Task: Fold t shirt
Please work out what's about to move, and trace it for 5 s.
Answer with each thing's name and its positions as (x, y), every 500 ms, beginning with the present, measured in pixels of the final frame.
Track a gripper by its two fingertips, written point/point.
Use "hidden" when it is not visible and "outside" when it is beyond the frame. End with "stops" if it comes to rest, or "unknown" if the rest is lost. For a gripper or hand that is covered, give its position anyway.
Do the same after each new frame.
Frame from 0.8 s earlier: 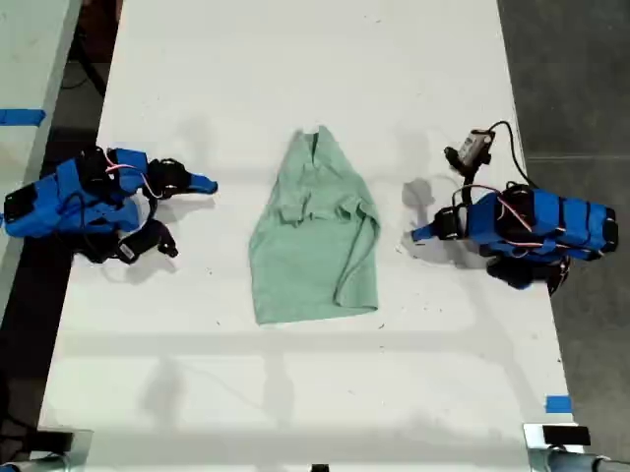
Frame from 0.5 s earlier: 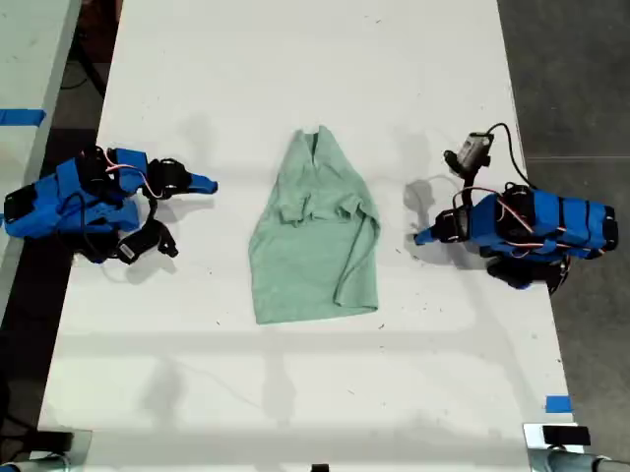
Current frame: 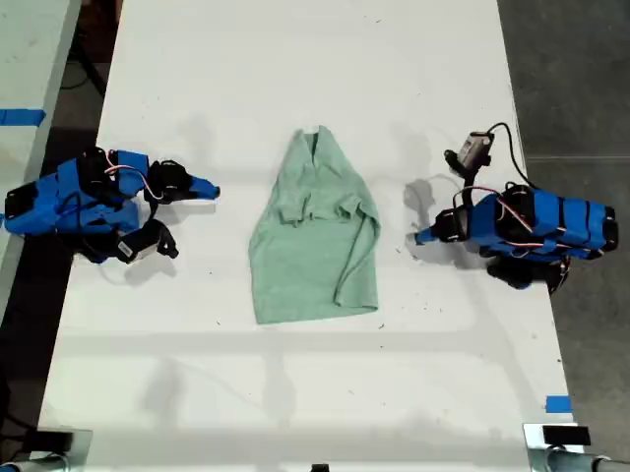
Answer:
green t-shirt: (315, 236) (315, 236) (315, 236) (315, 236) (314, 236) (316, 234) (322, 232) stops
robot's left gripper: (216, 192)/(216, 192) (223, 230)/(223, 229) (243, 286)/(258, 284) (252, 286)/(268, 285) (255, 284)/(255, 284) (283, 266)/(284, 266) (327, 274)/(328, 274) (327, 273)/(338, 273) (247, 223)/(248, 223) (211, 203)/(212, 203) (213, 189)/(213, 188)

